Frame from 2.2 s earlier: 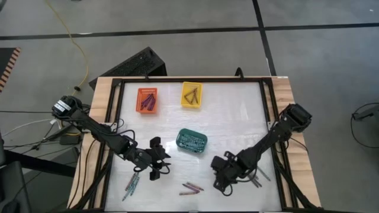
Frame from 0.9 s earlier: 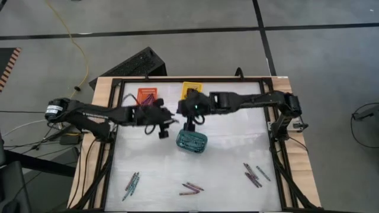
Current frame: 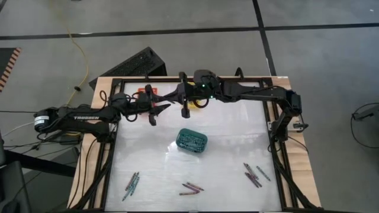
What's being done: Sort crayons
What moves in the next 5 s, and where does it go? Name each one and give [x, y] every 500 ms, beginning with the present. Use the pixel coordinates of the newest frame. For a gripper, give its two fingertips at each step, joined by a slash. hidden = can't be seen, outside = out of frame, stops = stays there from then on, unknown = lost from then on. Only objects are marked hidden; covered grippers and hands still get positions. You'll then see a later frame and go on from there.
purple crayon: [168, 101] [167, 101] [165, 103] [165, 104] [166, 104] [150, 101] stops
left gripper: [168, 98]/[171, 105] [168, 100]/[171, 107] [168, 101]/[171, 108] [169, 103]/[172, 107] [170, 105]/[172, 106] [152, 103]/[152, 105] [149, 103]/[150, 105] [148, 103]/[149, 104] [147, 103]/[151, 105] [149, 99]/[151, 104] [152, 104]/[154, 110]
right gripper: [162, 97]/[162, 99] [162, 97]/[162, 99] [160, 99]/[160, 100] [160, 99]/[160, 101] [162, 99]/[163, 104] [182, 106]/[182, 112] [190, 135]/[191, 142] [212, 151]/[212, 157] [238, 158]/[237, 164] [256, 165]/[252, 170] [261, 168]/[257, 172]

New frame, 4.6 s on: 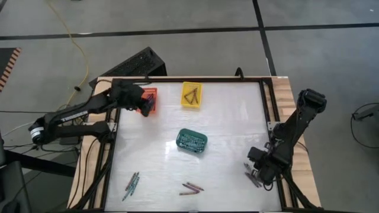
teal crayon: hidden hidden hidden hidden hidden [243, 156] [216, 144] [205, 139] [201, 140] [196, 140] [192, 141]
left gripper: [150, 98]/[152, 104] [152, 105]/[154, 112] [154, 112]/[157, 119] [157, 118]/[159, 125] [158, 120]/[160, 126] [159, 127]/[160, 133] [165, 139]/[163, 146] [162, 148]/[162, 155] [156, 154]/[156, 161] [149, 160]/[149, 167] [143, 166]/[142, 173]
right gripper: [259, 167]/[255, 171] [261, 169]/[258, 172] [263, 171]/[260, 174] [264, 172]/[262, 174] [260, 169]/[258, 171] [243, 155]/[242, 157] [216, 143]/[215, 145] [204, 138]/[204, 140] [200, 138]/[200, 140] [196, 139]/[195, 141] [192, 140]/[191, 141]

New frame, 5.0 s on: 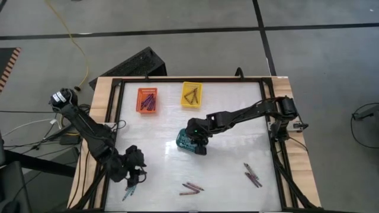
teal crayon: [127, 193] hidden hidden hidden [127, 193] [129, 193] [130, 193] [130, 193] [132, 188] [139, 173] [156, 150]
teal crayon: [134, 186] hidden hidden [134, 186] [134, 186] [137, 187] [139, 188] [139, 188] [146, 191] [153, 193] [158, 195]
left gripper: [143, 166]/[142, 173] [133, 177]/[137, 181] [129, 185]/[134, 188] [126, 190]/[132, 192] [126, 191]/[131, 194] [126, 191]/[131, 194] [127, 191]/[132, 195] [129, 192]/[131, 194] [131, 187]/[133, 189] [138, 172]/[140, 174] [154, 149]/[156, 151]
right gripper: [192, 140]/[191, 141] [191, 140]/[191, 141] [192, 138]/[191, 142] [193, 138]/[191, 143] [193, 138]/[191, 144] [193, 138]/[191, 144] [193, 138]/[191, 144] [193, 138]/[191, 144] [192, 140]/[191, 146] [192, 147]/[192, 153] [198, 162]/[199, 168]

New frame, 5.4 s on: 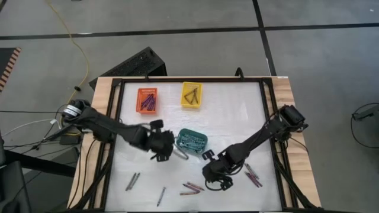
teal crayon: [174, 139] [181, 138] [187, 137] stops
left gripper: [173, 138]/[174, 140] [180, 137]/[181, 139] [186, 135]/[187, 137] [185, 134]/[186, 140] [184, 135]/[184, 141] [172, 154]/[174, 159] [160, 174]/[164, 178] [159, 185]/[164, 189] [161, 194]/[167, 197] [162, 197]/[167, 199] [162, 198]/[166, 199]
right gripper: [207, 172]/[208, 177] [209, 174]/[211, 179] [212, 176]/[214, 181] [211, 175]/[214, 180] [211, 175]/[214, 180] [212, 167]/[215, 173] [213, 160]/[215, 166] [213, 159]/[216, 164] [216, 164]/[219, 170] [217, 167]/[220, 172] [218, 168]/[221, 173]

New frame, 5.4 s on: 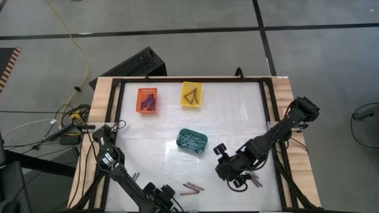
left gripper: [163, 199]/[165, 200] [168, 189]/[170, 190] [174, 172]/[177, 174] [192, 150]/[194, 151] [196, 139]/[197, 140] [194, 140]/[195, 141] [192, 139]/[196, 142] [193, 139]/[197, 143] [189, 153]/[193, 158] [187, 159]/[191, 164] [186, 161]/[190, 166]
right gripper: [219, 169]/[221, 174] [219, 168]/[221, 174] [219, 167]/[222, 173] [224, 164]/[227, 170] [241, 161]/[241, 167] [250, 162]/[250, 167] [252, 162]/[251, 168] [255, 164]/[253, 170] [254, 170]/[250, 175] stops

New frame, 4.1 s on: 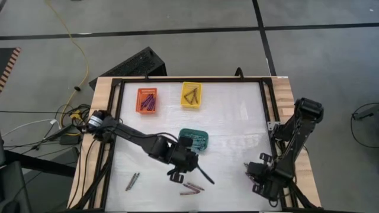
teal crayon: hidden hidden hidden hidden hidden hidden hidden [208, 141] [197, 140] [193, 140] [192, 140]
brown crayon: [249, 170] [249, 170] [249, 170] [249, 170] [248, 171] [247, 172] [248, 170] [249, 168] [250, 166] [251, 164] [252, 162]
purple crayon: [252, 180] [252, 180] [252, 180] [250, 181] [248, 184] [247, 186] [248, 185] stops
left gripper: [188, 157]/[192, 162] [187, 160]/[190, 165] [186, 162]/[190, 166] [184, 162]/[188, 167] [182, 163]/[186, 167] [177, 164]/[182, 168] [164, 169]/[169, 173] [151, 174]/[156, 177] [138, 178]/[144, 181] [132, 180]/[138, 183] [131, 179]/[137, 182]
right gripper: [253, 172]/[249, 176] [254, 172]/[250, 176] [254, 172]/[251, 175] [254, 171]/[252, 173] [253, 169]/[251, 171] [248, 165]/[247, 167] [225, 150]/[224, 152] [207, 140]/[206, 142] [197, 139]/[196, 141] [192, 139]/[192, 140] [192, 139]/[192, 141]

